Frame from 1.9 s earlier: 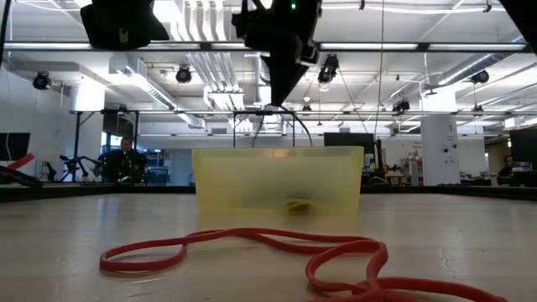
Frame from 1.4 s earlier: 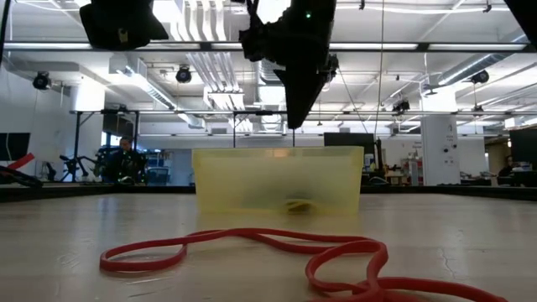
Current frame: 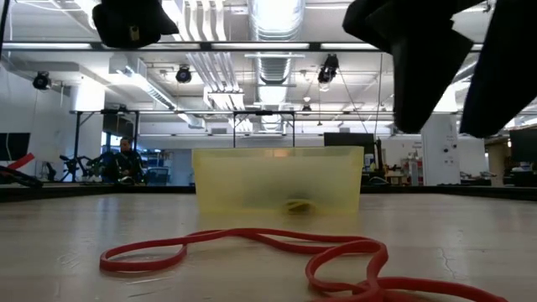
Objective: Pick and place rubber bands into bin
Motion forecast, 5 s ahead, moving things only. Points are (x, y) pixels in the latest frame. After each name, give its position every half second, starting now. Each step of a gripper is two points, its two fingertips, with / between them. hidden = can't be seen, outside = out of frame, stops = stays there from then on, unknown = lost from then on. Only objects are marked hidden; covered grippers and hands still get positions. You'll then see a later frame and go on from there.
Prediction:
red rubber band: (235, 249) (235, 249) (235, 249) (235, 249) (243, 194) (258, 103) (272, 12) hidden hidden hidden hidden
robot's left gripper: (172, 30)/outside (255, 61)/(241, 20) (250, 185)/(234, 174) (257, 213)/(247, 215) (250, 247)/(244, 254) (238, 210)/(238, 210) (301, 32)/(301, 32) (283, 125)/(287, 123) (268, 61)/(269, 38) (240, 62)/(240, 35) (275, 24)/outside
robot's right gripper: (464, 141)/(409, 136) outside/(535, 119) outside outside/(532, 89) outside/(529, 94) outside/(528, 100) outside/(509, 104) outside/(520, 106) outside/(511, 94) (399, 80)/(414, 88) (420, 128)/(422, 128)

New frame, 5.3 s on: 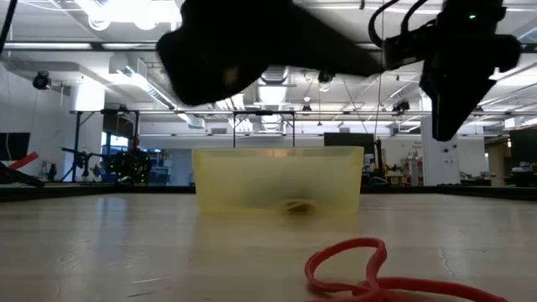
red rubber band: (393, 280) (393, 280) (390, 279) (376, 275) (362, 270) hidden hidden hidden hidden hidden hidden
robot's left gripper: (371, 55)/outside (338, 126)/(345, 100) (369, 167)/(371, 150) (340, 243)/(333, 252) (302, 245)/(302, 245) (275, 59)/(275, 59) (276, 97)/(282, 91) outside (182, 34)/(182, 10) outside (157, 11)/outside
robot's right gripper: (439, 143)/(436, 141) (433, 141)/(431, 140) (431, 141)/(430, 140) (431, 141)/(430, 141) (428, 141)/(426, 140) (425, 139)/(423, 138) (429, 139)/(427, 138) (393, 89)/(387, 99) (396, 81)/(396, 85) (388, 32)/(388, 43) (402, 37)/(397, 52)

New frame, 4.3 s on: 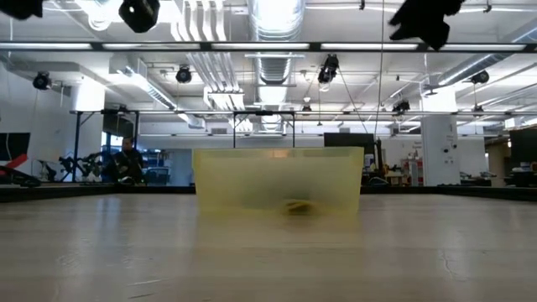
robot's left gripper: outside outside (150, 38)/(136, 13) (131, 82)/(118, 59) (134, 47)/(121, 24) (130, 40)/(115, 17) (136, 58)/(123, 35) (134, 74)/(122, 53) (134, 73)/(122, 51) (134, 76)/(122, 54) (134, 78)/(123, 56)
robot's right gripper: (389, 36)/(390, 46) (398, 17)/(391, 34) (402, 35)/(400, 54) (419, 13)/(414, 32) outside/(433, 18) (443, 67)/(436, 85) (443, 61)/(436, 80) (439, 62)/(432, 79) stops

